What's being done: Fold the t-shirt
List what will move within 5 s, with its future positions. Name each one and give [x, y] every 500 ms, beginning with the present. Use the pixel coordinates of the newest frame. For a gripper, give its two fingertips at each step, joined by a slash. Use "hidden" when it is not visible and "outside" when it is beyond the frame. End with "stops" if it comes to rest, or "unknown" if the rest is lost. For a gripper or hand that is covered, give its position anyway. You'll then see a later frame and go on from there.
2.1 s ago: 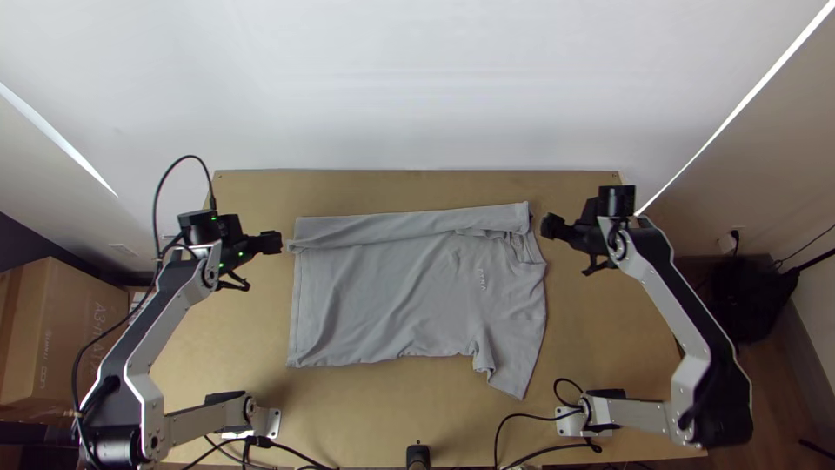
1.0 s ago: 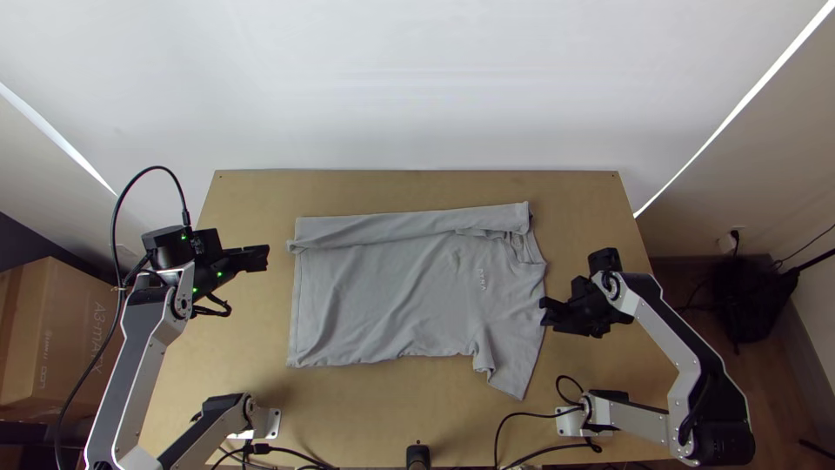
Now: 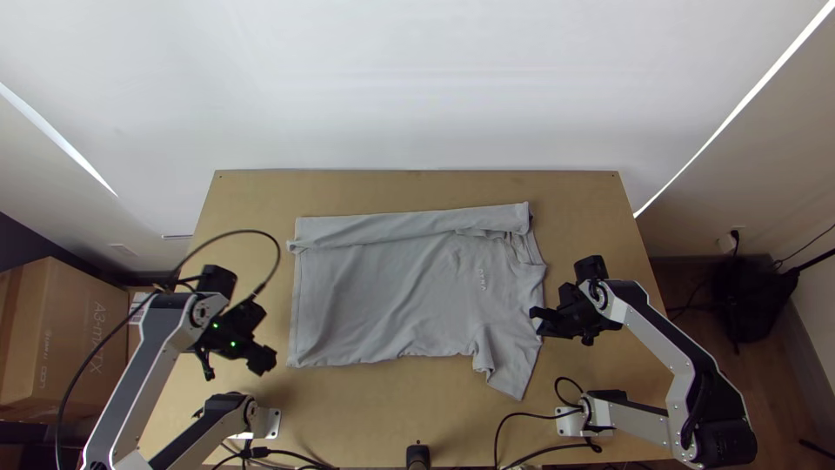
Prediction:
grey t-shirt: [423, 289] [423, 289] [425, 287] [428, 286] [425, 275] [417, 256] [417, 244] stops
robot's left gripper: [251, 352]/[281, 370] [274, 354]/[296, 377] [290, 349]/[310, 372] [275, 343]/[296, 365] [287, 313]/[287, 313] [281, 257]/[300, 271] [285, 214]/[307, 227] [291, 212]/[312, 221] [277, 224]/[298, 227] [284, 236]/[305, 236] [310, 238]/[332, 240]
robot's right gripper: [521, 327]/[552, 336] [521, 328]/[551, 336] [527, 325]/[557, 334] [540, 321]/[570, 330] [531, 285]/[561, 293] [523, 235]/[551, 242] [513, 204]/[539, 212] [509, 199]/[535, 207] [526, 187]/[552, 199] [531, 195]/[553, 214] [538, 194]/[559, 214]

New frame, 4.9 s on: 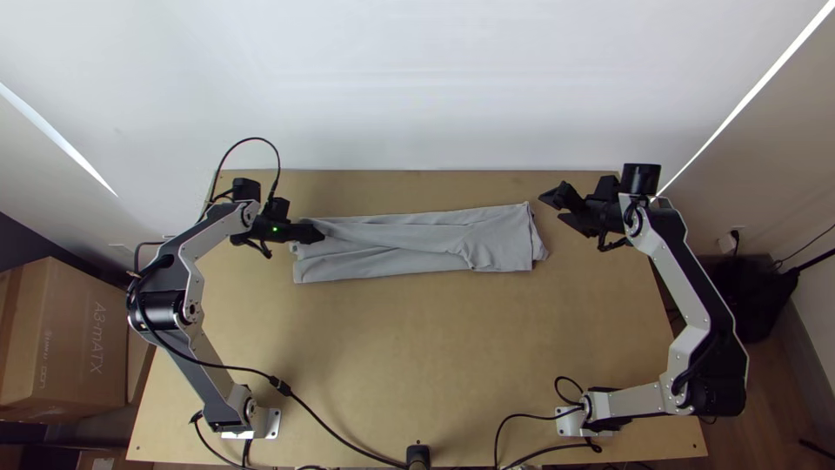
grey t-shirt: [420, 244] [408, 248] [331, 260] [336, 255] [367, 245] [379, 249] [380, 249] [380, 249] [380, 249] [381, 250] [426, 236]
robot's left gripper: [306, 239]/[327, 240] [293, 253]/[316, 253] [200, 270]/[224, 265] [257, 225]/[281, 228] [343, 212]/[367, 216] [398, 216]/[423, 223] [376, 180]/[402, 186] [297, 179]/[326, 179] [247, 191]/[278, 188] [233, 198]/[265, 195] [225, 200]/[258, 196]
robot's right gripper: [537, 194]/[558, 213] [539, 201]/[560, 221] [532, 212]/[553, 231] [530, 216]/[552, 234] [531, 219]/[552, 238] [523, 228]/[545, 245] [476, 227]/[500, 238] [423, 218]/[450, 223] [417, 223]/[441, 230] [406, 245]/[430, 251] [444, 222]/[466, 232]

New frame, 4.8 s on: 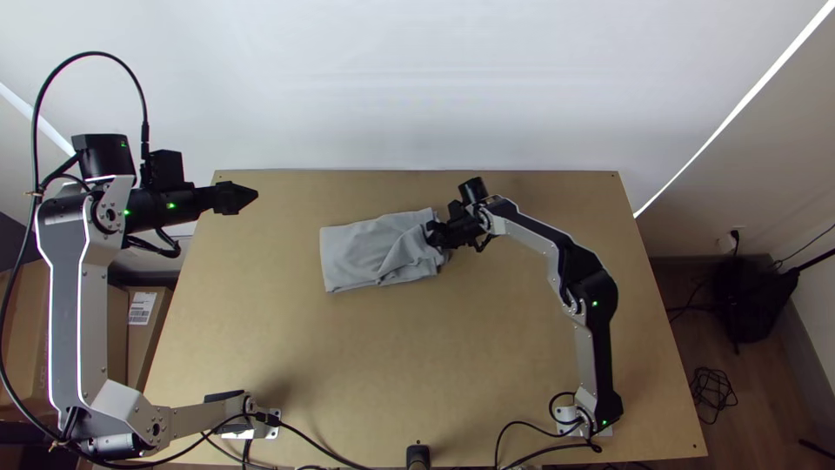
grey t-shirt: [384, 251] [491, 215] [556, 207] [571, 210] stops
robot's left gripper: [230, 199]/[262, 195] [225, 200]/[258, 197] [224, 200]/[257, 198] [224, 212]/[258, 211] [215, 213]/[250, 213] [216, 212]/[250, 211] [216, 210]/[250, 210] [214, 210]/[248, 210] [209, 211]/[245, 211] stops
robot's right gripper: [414, 240]/[437, 247] [518, 199]/[538, 217] [601, 215]/[619, 240] [628, 204]/[649, 229] [603, 192]/[619, 217] [581, 198]/[598, 223] [578, 222]/[598, 246] [593, 232]/[615, 254] [601, 200]/[623, 221] [604, 192]/[627, 211] [628, 182]/[659, 199]

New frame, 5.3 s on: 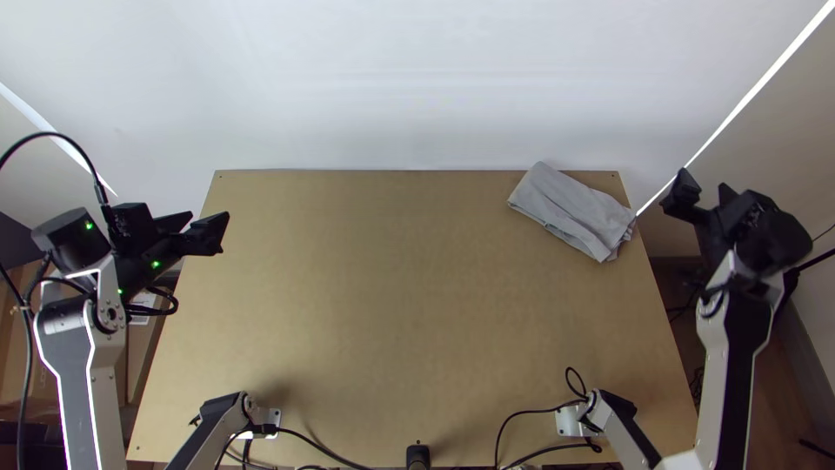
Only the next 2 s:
robot's left gripper: [194, 214]/[235, 215] [174, 229]/[220, 225] [214, 256]/[256, 255] [227, 276]/[267, 278] [240, 285]/[277, 286]
robot's right gripper: [680, 164]/[724, 180] [698, 228]/[763, 241] [625, 266]/[678, 271] [553, 283]/[594, 278] [548, 287]/[587, 281]

